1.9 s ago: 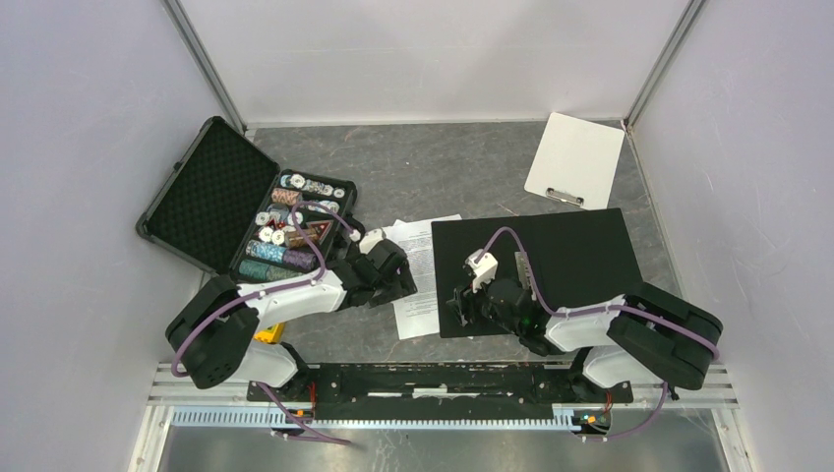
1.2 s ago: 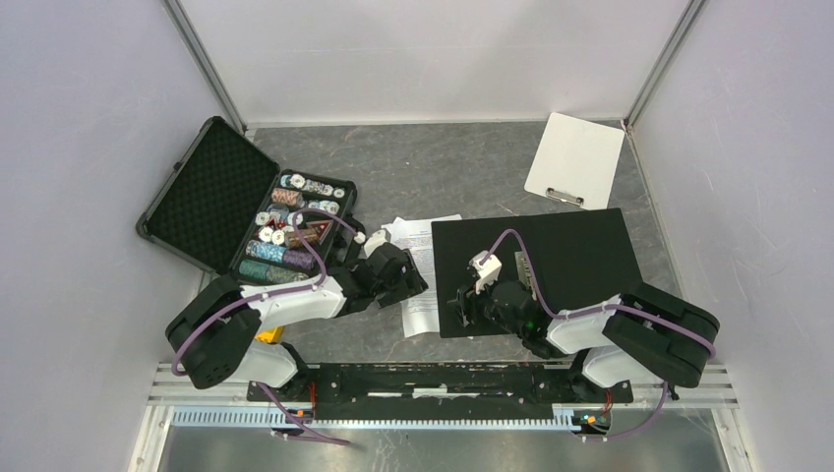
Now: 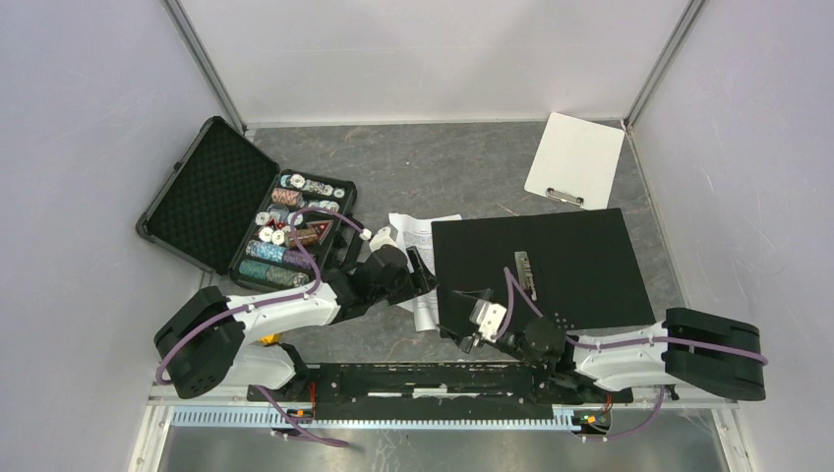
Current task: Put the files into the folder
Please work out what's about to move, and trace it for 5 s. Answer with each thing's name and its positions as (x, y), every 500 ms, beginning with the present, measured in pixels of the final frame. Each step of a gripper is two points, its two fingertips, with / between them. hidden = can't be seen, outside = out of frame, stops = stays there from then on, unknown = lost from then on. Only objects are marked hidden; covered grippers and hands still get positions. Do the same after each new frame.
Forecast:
printed paper sheet: (438, 272) (438, 272) (438, 273) (437, 274) (437, 271) (437, 271) (437, 271) (437, 271) (436, 270) (434, 271) (417, 264)
robot's left gripper: (414, 289)/(437, 281) (414, 289)/(437, 280) (415, 290)/(438, 282) (414, 291)/(437, 283) (413, 289)/(437, 281) (389, 263)/(416, 255) (376, 275)/(401, 265) (387, 275)/(409, 266) (398, 271)/(409, 266) (399, 264)/(399, 264) (390, 255)/(390, 255)
robot's right gripper: (437, 323)/(452, 292) (445, 336)/(455, 309) (438, 341)/(444, 316) (432, 342)/(435, 320) (428, 330)/(429, 324) (432, 326)/(432, 326) (434, 326)/(434, 326) (433, 326)/(433, 326) (435, 324)/(435, 324) (440, 326)/(453, 305) (457, 262)/(487, 246)

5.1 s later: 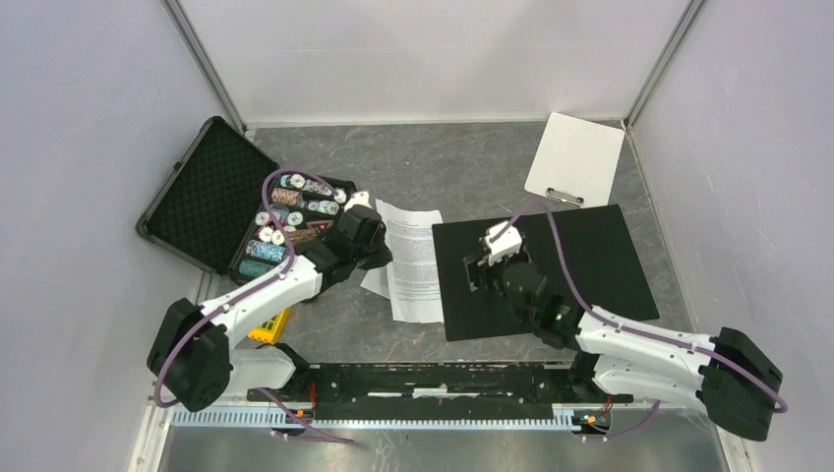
red folder with black interior: (540, 272) (540, 272) (536, 273) (520, 277) (505, 282) stops
printed paper sheet: (414, 263) (400, 253) (386, 242) (380, 228) (410, 228) (433, 257) (438, 270) (440, 278) (443, 279) stops
robot's left gripper: (389, 253)/(389, 253) (387, 231)/(387, 231) (373, 229)/(373, 229) (380, 217)/(380, 217) (411, 215)/(411, 215) (408, 240)/(408, 240) (404, 267)/(404, 267) (406, 268)/(406, 268) (407, 269)/(407, 269) (409, 270)/(409, 270) (411, 274)/(411, 274)
robot's right gripper: (467, 257)/(498, 243) (514, 267)/(540, 260) (511, 275)/(534, 269) (493, 276)/(511, 276) (481, 273)/(495, 277) (495, 274)/(516, 274) (496, 280)/(523, 275) stops

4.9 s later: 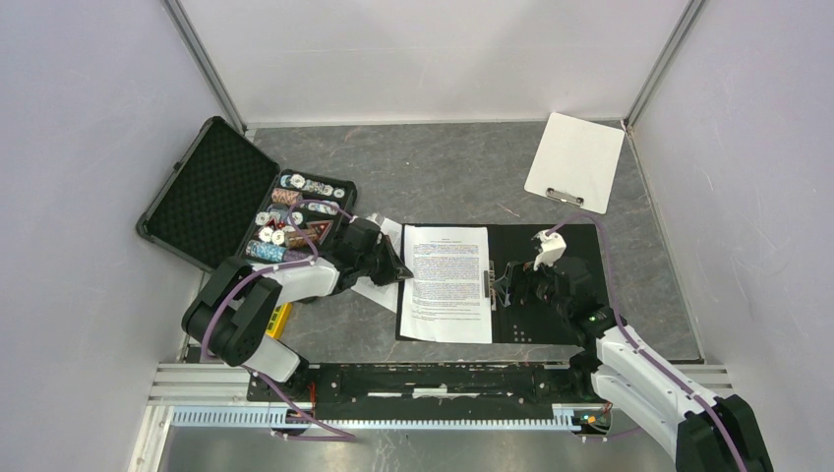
robot's left gripper: (412, 274)/(412, 274) (409, 274)/(409, 274) (411, 275)/(411, 275) (409, 276)/(414, 273) (402, 274)/(421, 265) (404, 263)/(424, 255) (418, 268)/(433, 262) stops
robot's right gripper: (494, 283)/(523, 275) (494, 283)/(523, 275) (494, 283)/(523, 275) (493, 283)/(523, 275) (488, 273)/(516, 249) (486, 292)/(502, 258) (494, 302)/(502, 267) (498, 305)/(505, 271) (492, 310)/(495, 276) (492, 301)/(497, 268) (487, 286)/(490, 254)

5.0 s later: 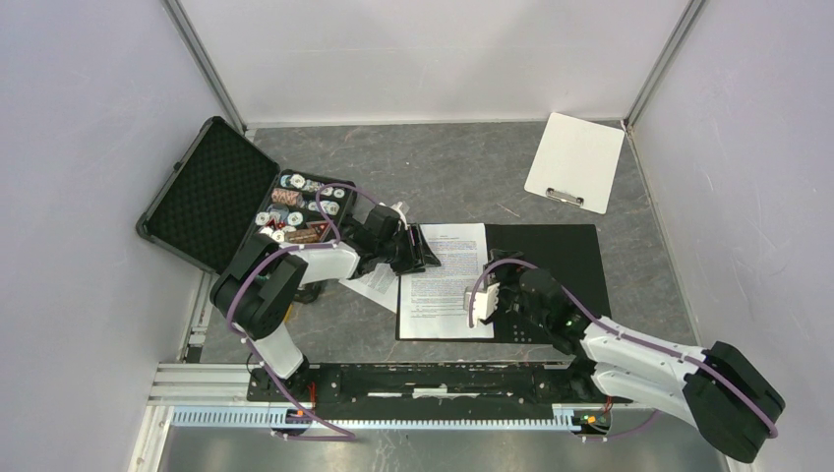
robot's right gripper: (487, 284)/(490, 252) (478, 273)/(486, 239) (486, 244)/(509, 231) (499, 262)/(509, 258) (498, 263)/(504, 261) (498, 260)/(503, 259) (497, 258)/(498, 258) (494, 256)/(495, 256) (492, 257)/(493, 256) stops

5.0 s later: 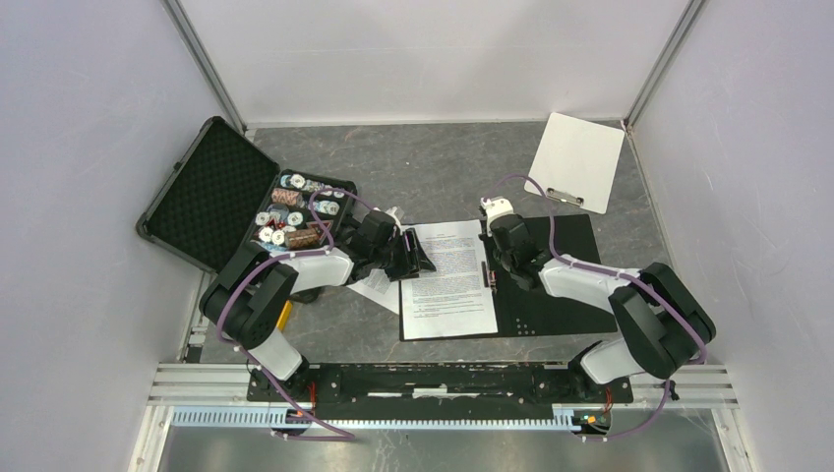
robot's left gripper: (418, 274)/(434, 268) (418, 274)/(434, 268) (418, 274)/(434, 268) (417, 273)/(433, 268) (418, 273)/(433, 268) (418, 273)/(434, 268) (417, 272)/(436, 266) (402, 265)/(425, 260) (400, 277)/(417, 274) stops
robot's right gripper: (490, 252)/(490, 252) (489, 255)/(489, 255) (491, 254)/(491, 254) (491, 252)/(491, 252) (493, 251)/(493, 251) (493, 252)/(497, 252) (498, 252)/(532, 247) (576, 235)/(609, 248) (577, 239)/(605, 254) (572, 237)/(597, 249) (571, 220)/(596, 229)

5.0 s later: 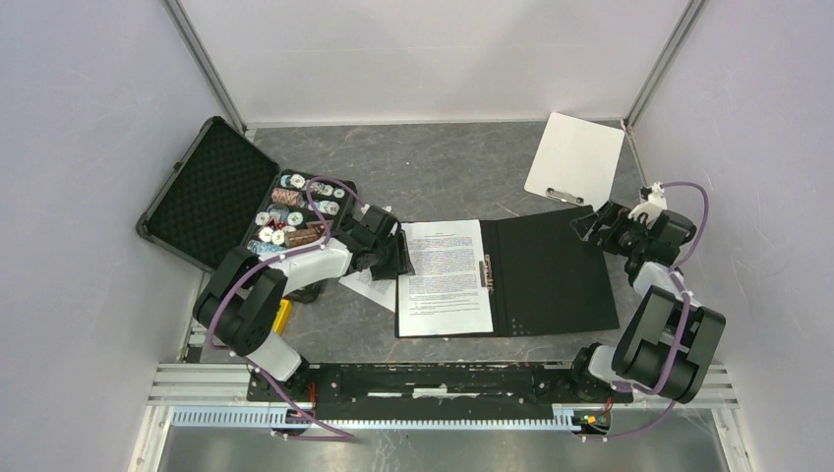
red folder with black interior: (504, 274) (494, 265) (473, 266) (459, 270) (456, 274) (455, 276) (453, 274) (454, 262) (463, 243) (464, 191) (457, 164)
robot's left gripper: (398, 276)/(414, 273) (398, 275)/(416, 272) (404, 275)/(422, 271) (402, 264)/(422, 259) (379, 247)/(404, 239) (385, 277)/(404, 271) (401, 270)/(416, 265) (405, 267)/(420, 262) (402, 268)/(418, 263) (391, 262)/(409, 257) (404, 264)/(420, 261)
robot's right gripper: (572, 222)/(596, 231) (544, 206)/(565, 208) (513, 209)/(527, 205) (483, 215)/(493, 209) (475, 227)/(491, 221) (486, 268)/(510, 265) (477, 266)/(496, 263) (470, 253)/(476, 255) (475, 242)/(478, 243) (485, 189)/(487, 191) (479, 152)/(481, 154)

